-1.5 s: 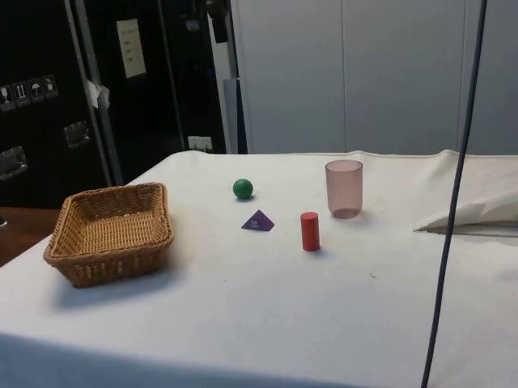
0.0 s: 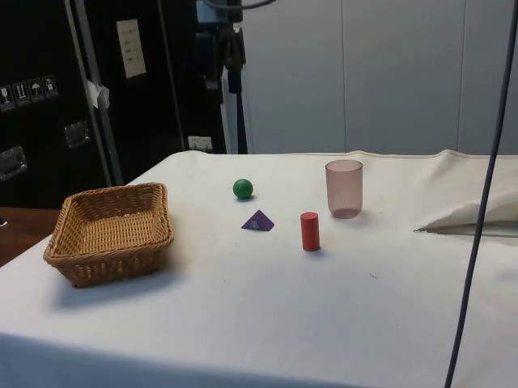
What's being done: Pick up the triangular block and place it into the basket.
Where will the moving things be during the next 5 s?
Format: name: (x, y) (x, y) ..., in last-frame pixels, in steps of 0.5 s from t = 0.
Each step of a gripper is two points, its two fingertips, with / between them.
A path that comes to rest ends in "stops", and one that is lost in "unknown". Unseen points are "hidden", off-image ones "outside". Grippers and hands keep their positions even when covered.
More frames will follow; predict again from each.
purple triangular block: (258, 222) (258, 222) (258, 222) (258, 222) (258, 222) (258, 222) (258, 222) (258, 223) (256, 220) (248, 206) (234, 192)
black robot gripper: (215, 101)/(235, 91) (222, 126)/(241, 113) (230, 154)/(248, 137) (236, 175)/(254, 156) (240, 195)/(261, 175) (243, 207)/(263, 186) (245, 219)/(265, 197) (248, 225)/(265, 207) (252, 219)/(260, 211) (244, 204)/(252, 197) (231, 189)/(239, 183)

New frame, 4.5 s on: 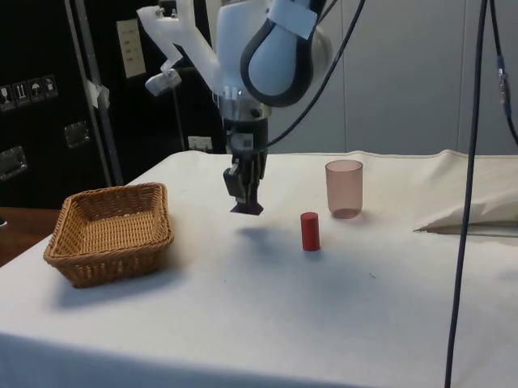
purple triangular block: (248, 206) (234, 192) (216, 169) (184, 172) (151, 176) (129, 196) (123, 218) (121, 229) (122, 238) stops
black robot gripper: (244, 204)/(252, 197) (231, 189)/(239, 183) (212, 164)/(221, 160) (178, 168)/(188, 164) (145, 172)/(155, 167) (122, 194)/(133, 188) (117, 218)/(132, 207) (113, 233)/(142, 210) (111, 237)/(141, 213) (99, 216)/(131, 195) (92, 186)/(128, 169)

